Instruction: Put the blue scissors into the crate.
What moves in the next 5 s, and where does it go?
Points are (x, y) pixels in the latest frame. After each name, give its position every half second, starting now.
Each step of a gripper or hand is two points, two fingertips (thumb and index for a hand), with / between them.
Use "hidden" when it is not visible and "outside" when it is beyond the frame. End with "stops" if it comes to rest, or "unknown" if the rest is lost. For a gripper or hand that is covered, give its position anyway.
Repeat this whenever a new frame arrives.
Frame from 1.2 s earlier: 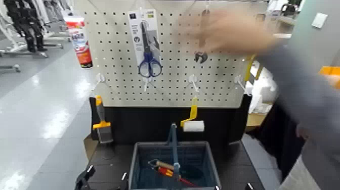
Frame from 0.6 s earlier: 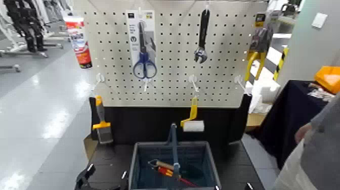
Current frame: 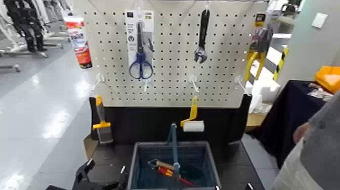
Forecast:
blue scissors on card packaging: (140, 45) (142, 45) (144, 45) (141, 45) (143, 45) (144, 45) (143, 45) (143, 44) (144, 40) (145, 32) (146, 32)
human hand: (297, 139)/(295, 144) (311, 145)/(310, 150) (325, 151)/(325, 156) (327, 167)/(329, 174) (330, 178)/(333, 184) (328, 176)/(331, 184) (324, 173)/(327, 181) stops
robot's left gripper: (93, 162)/(125, 170) (89, 143)/(120, 151) (100, 121)/(126, 131) (109, 97)/(133, 109) (118, 74)/(139, 87) (123, 55)/(145, 70) (133, 44)/(150, 59) (141, 44)/(147, 50) (143, 44)/(144, 45) (142, 32)/(143, 33) (146, 26)/(147, 27)
robot's right gripper: outside/(248, 188) outside/(248, 187) (214, 189)/(246, 185) (213, 188)/(244, 183) (212, 187)/(242, 182) (210, 185)/(240, 180) stops

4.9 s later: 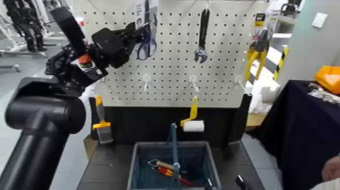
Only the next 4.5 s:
blue scissors on card packaging: (146, 25) (148, 57) (149, 88) (151, 119) (154, 131) (157, 143) (162, 161) (169, 184) stops
human hand: (323, 172)/(326, 181) (323, 173)/(326, 181) (323, 173)/(327, 182) (324, 174)/(327, 182) (324, 173)/(327, 182) (324, 172)/(328, 181) (325, 172)/(328, 181) (326, 171)/(329, 180) (329, 168)/(331, 176) outside
robot's left gripper: (146, 26)/(147, 26) (152, 42)/(153, 42) (153, 87)/(153, 87) (151, 120)/(152, 120) (155, 138)/(156, 139) (158, 147)/(159, 147) (156, 149)/(161, 152) (148, 144)/(162, 155) (129, 142)/(152, 154) (99, 169)/(132, 174)

